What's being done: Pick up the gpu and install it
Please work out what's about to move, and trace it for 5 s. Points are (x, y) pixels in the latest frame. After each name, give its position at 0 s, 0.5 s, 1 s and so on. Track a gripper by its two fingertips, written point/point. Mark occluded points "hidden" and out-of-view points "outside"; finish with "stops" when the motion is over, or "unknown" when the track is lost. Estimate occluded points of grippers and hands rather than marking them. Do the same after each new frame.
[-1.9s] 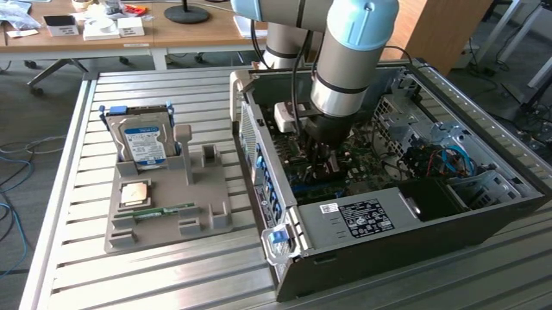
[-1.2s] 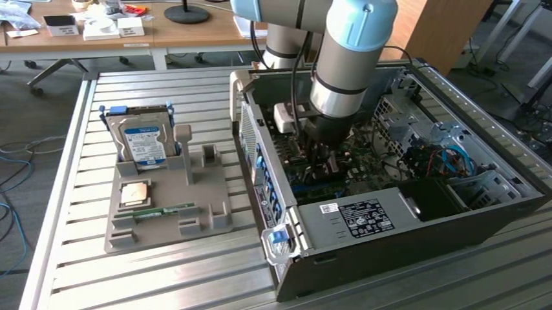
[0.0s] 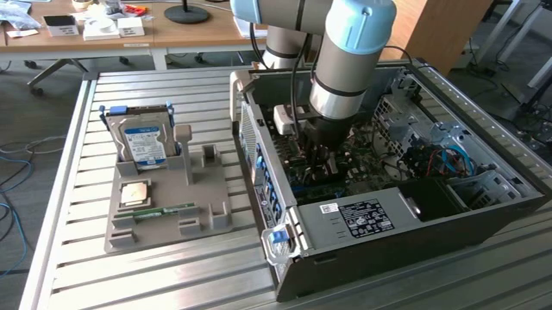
gripper: (309, 173)/(312, 181) (308, 173)/(312, 182) (308, 174)/(312, 182) (308, 174)/(311, 182) (308, 174)/(311, 182) (307, 172)/(311, 183) (306, 169)/(313, 186) (306, 168)/(313, 186) (307, 164)/(314, 182) (308, 159)/(316, 178) (309, 155)/(317, 173)

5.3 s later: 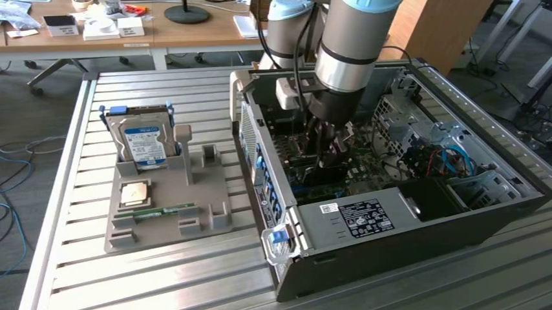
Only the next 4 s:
gripper: (310, 151)/(318, 170) (312, 146)/(320, 165) (313, 141)/(322, 160) (314, 138)/(323, 157) (317, 137)/(325, 156) (321, 136)/(330, 155) stops

